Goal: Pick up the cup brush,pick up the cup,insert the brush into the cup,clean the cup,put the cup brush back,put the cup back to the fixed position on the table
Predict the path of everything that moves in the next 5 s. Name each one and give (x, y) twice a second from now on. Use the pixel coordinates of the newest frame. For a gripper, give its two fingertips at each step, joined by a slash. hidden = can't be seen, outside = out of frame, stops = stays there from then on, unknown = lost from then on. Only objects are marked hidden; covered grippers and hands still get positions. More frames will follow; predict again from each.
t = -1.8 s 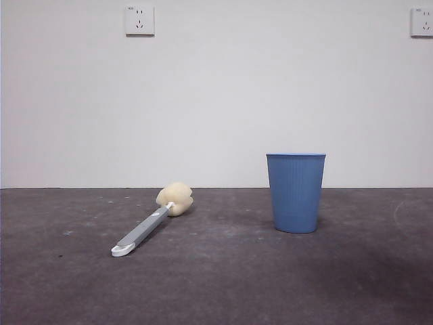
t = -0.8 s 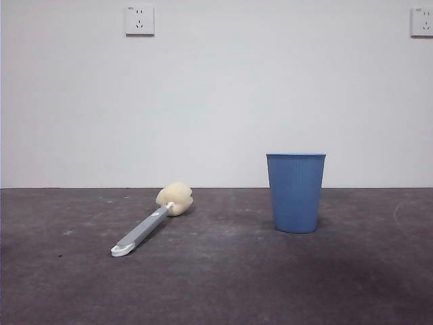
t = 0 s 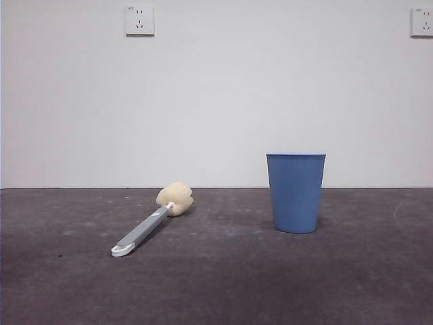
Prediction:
sponge cup brush with grey handle: (156, 218) (156, 218) (156, 218) (156, 218) (156, 218) (156, 218) (155, 218) (155, 215) (148, 172) (117, 59) (94, 35)
left gripper: outside outside outside outside (34, 112)/(87, 75) (94, 189)/(158, 188) (108, 233)/(159, 240) (121, 234)/(141, 240) (107, 186)/(124, 193) (67, 72)/(83, 75) (41, 51)/(54, 50)
right gripper: outside outside outside outside outside outside outside outside outside (338, 65)/(393, 109) (292, 166)/(352, 179)

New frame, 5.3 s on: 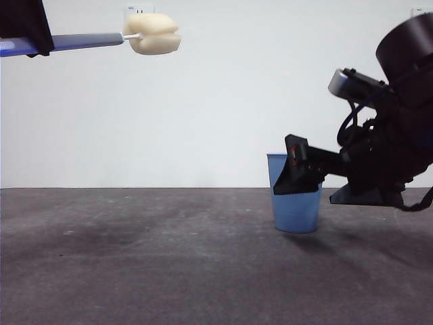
sponge cup brush with grey handle: (89, 41) (89, 41) (89, 41) (95, 63) (112, 108) (138, 127) (167, 154) (198, 170) (185, 176) (180, 172) (206, 171)
blue ribbed plastic cup: (296, 192) (296, 192) (294, 192) (310, 188) (354, 178) (358, 162) (348, 157) (331, 165) (326, 170) (327, 168) (325, 167)
left gripper: (33, 56)/(48, 54) (32, 56)/(47, 55) (31, 57)/(46, 55) (21, 75)/(34, 74) (2, 115)/(10, 115) (0, 131)/(5, 128) (38, 165)/(47, 161) (95, 184)/(106, 179) (72, 189)/(84, 183) (64, 184)/(77, 179) (108, 186)/(119, 180)
right gripper: (275, 192)/(331, 200) (268, 186)/(320, 192) (263, 179)/(311, 185) (279, 185)/(322, 185) (323, 197)/(351, 181) (348, 206)/(361, 176) (339, 205)/(349, 175) (330, 217)/(332, 183) (327, 223)/(327, 188) (326, 220)/(328, 185) (324, 219)/(326, 184)

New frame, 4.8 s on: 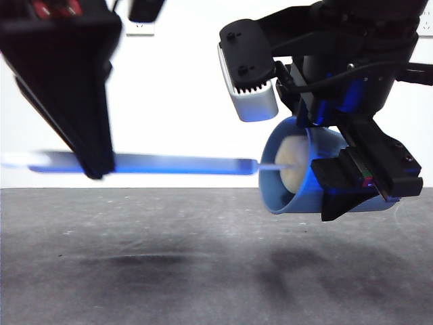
sponge cup brush with grey handle: (196, 166) (220, 179) (146, 144) (121, 114) (150, 148) (173, 213) (170, 218) stops
blue ribbed plastic cup: (326, 167) (323, 166) (345, 152) (370, 97) (379, 32) (384, 15) (378, 20) (309, 86) (298, 165) (297, 190) (297, 195)
left gripper: (95, 179)/(107, 173) (125, 198)/(136, 191) (11, 153)/(24, 149) (37, 119)/(44, 120) (109, 165)/(126, 171) (146, 236)/(164, 241) (137, 236)/(181, 234) (118, 121)/(168, 103) (66, 44)/(114, 14) (58, 39)/(106, 8) (56, 41)/(105, 10)
right gripper: (325, 219)/(327, 184) (321, 219)/(324, 184) (327, 198)/(343, 168) (336, 117)/(372, 96) (330, 24)/(391, 12) (333, 0)/(403, 0) (328, 3)/(398, 3) (271, 79)/(333, 84) (266, 157)/(315, 159) (265, 185)/(314, 184) (267, 192)/(320, 191)

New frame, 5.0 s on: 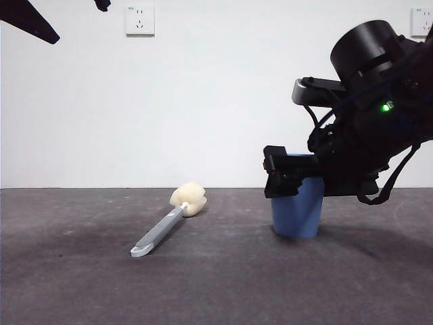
left gripper: (56, 41)/(105, 10) (56, 42)/(104, 10) (29, 61)/(73, 26) (33, 51)/(52, 40) outside outside outside outside outside outside outside
right gripper: (266, 194)/(319, 193) (285, 148)/(342, 150) (365, 92)/(425, 125) (391, 86)/(413, 98) (400, 83)/(409, 89) (400, 83)/(409, 89) (400, 83)/(409, 89) (400, 83)/(409, 89) (400, 83)/(409, 89) (400, 83)/(409, 88) (397, 51)/(405, 58)

